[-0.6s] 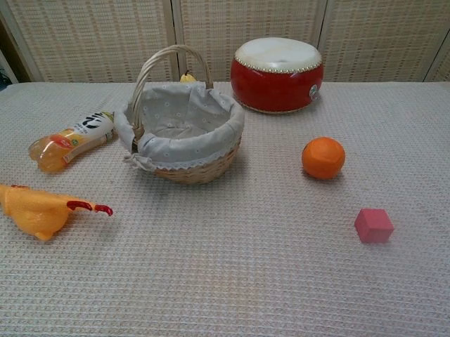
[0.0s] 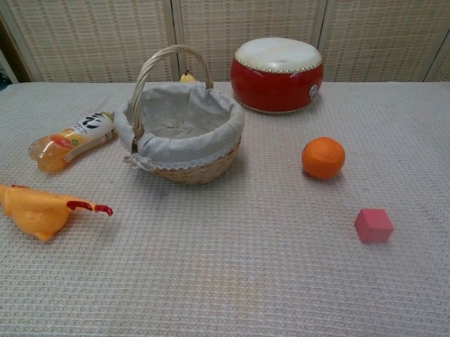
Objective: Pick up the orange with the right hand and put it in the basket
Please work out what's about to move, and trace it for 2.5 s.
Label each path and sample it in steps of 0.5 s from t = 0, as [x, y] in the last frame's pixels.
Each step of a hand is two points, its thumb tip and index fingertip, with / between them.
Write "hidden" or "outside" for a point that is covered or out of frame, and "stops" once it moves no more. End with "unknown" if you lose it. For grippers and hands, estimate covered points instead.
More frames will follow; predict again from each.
orange: [323, 158] [323, 158] [323, 158] [307, 140] [265, 71] [220, 86]
five-fingered robot hand: outside [357, 180]/[345, 112] [325, 176]/[317, 121] [293, 154]/[292, 112] [247, 86]/[248, 47] [202, 104]/[203, 58]

